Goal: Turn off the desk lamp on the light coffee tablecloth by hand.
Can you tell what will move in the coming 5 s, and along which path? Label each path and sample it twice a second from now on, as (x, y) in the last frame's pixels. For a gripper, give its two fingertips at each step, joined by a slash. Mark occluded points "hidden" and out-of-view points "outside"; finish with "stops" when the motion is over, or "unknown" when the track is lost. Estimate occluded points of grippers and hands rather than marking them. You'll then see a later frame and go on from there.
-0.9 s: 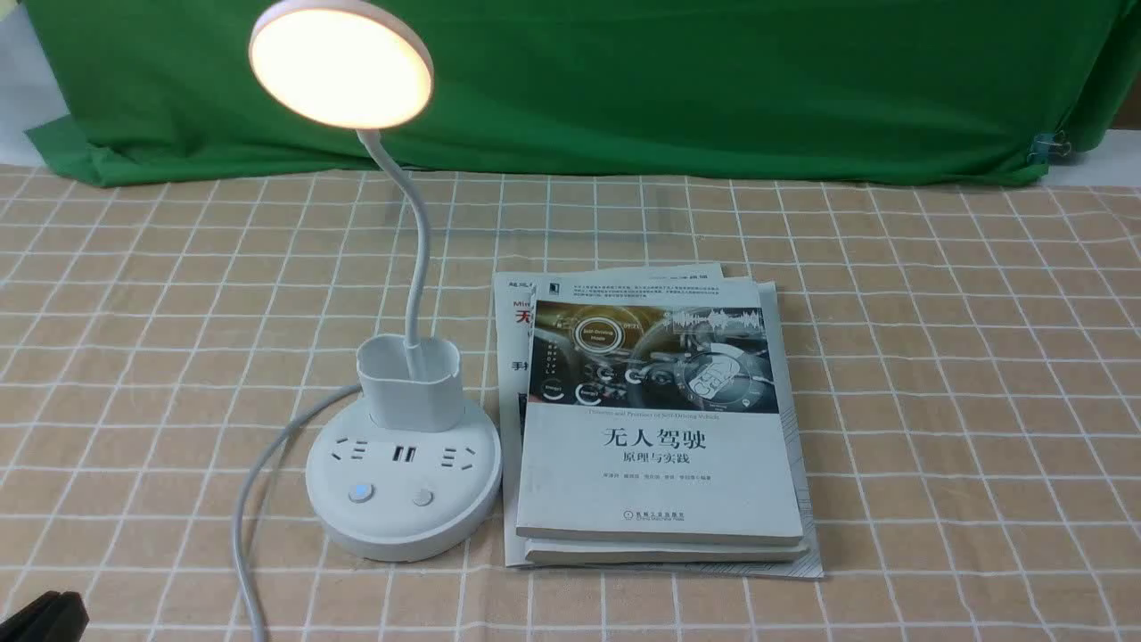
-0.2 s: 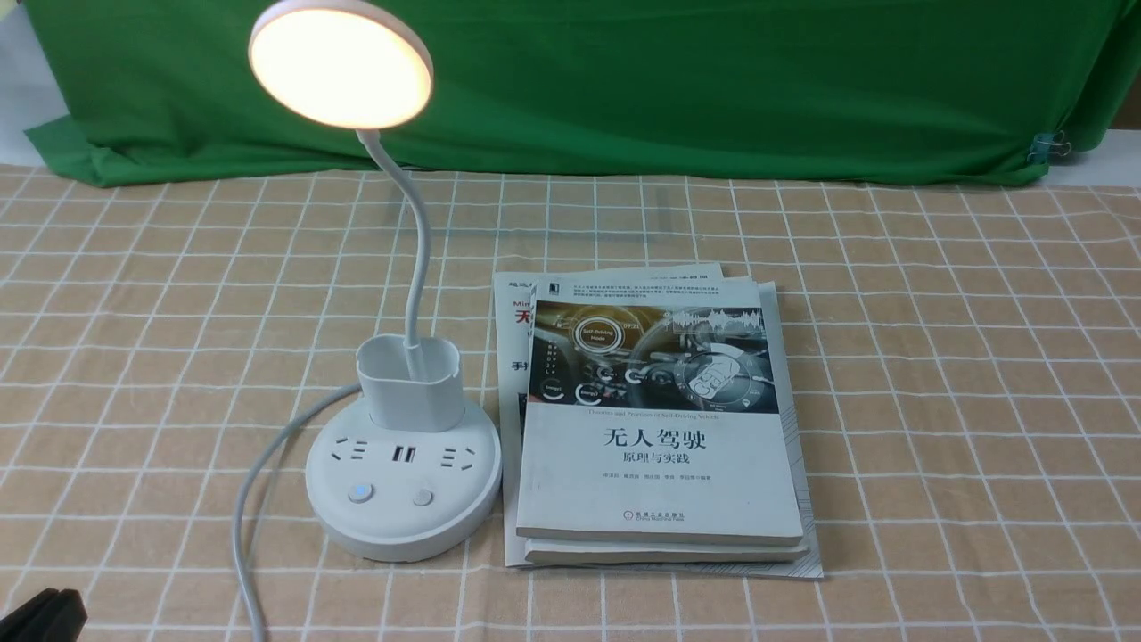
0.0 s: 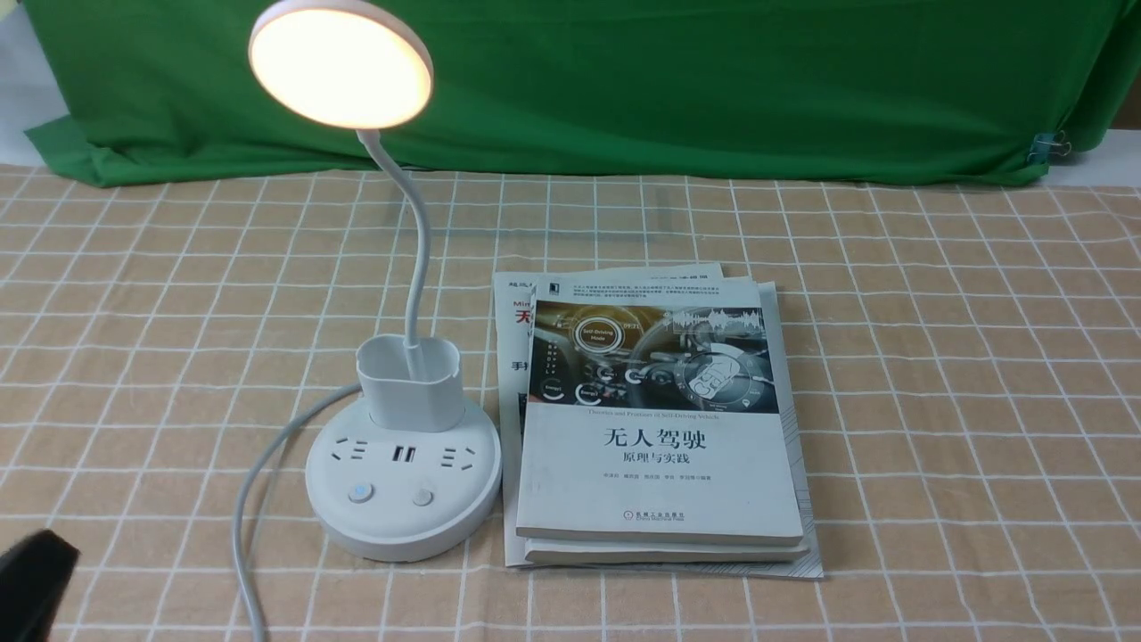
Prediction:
robot's left gripper: (12, 550)/(15, 549) (3, 425)/(6, 423) (254, 505)/(255, 505) (435, 495)/(435, 495) (430, 504)/(431, 504) (423, 491)/(423, 491) (421, 495)/(421, 495) (430, 498)/(431, 498) (420, 440)/(420, 440) (262, 469)/(263, 469) (207, 548)/(208, 548)

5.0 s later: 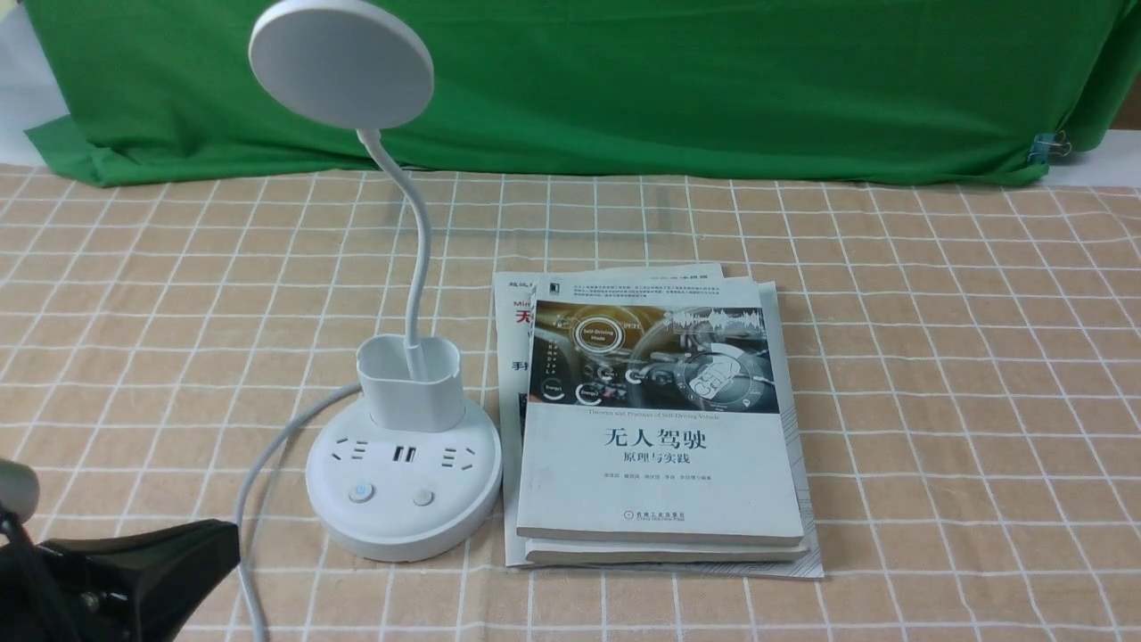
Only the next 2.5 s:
robot's left gripper: (208, 547)/(208, 547) (14, 578)/(14, 578) (15, 620)/(16, 620) stops

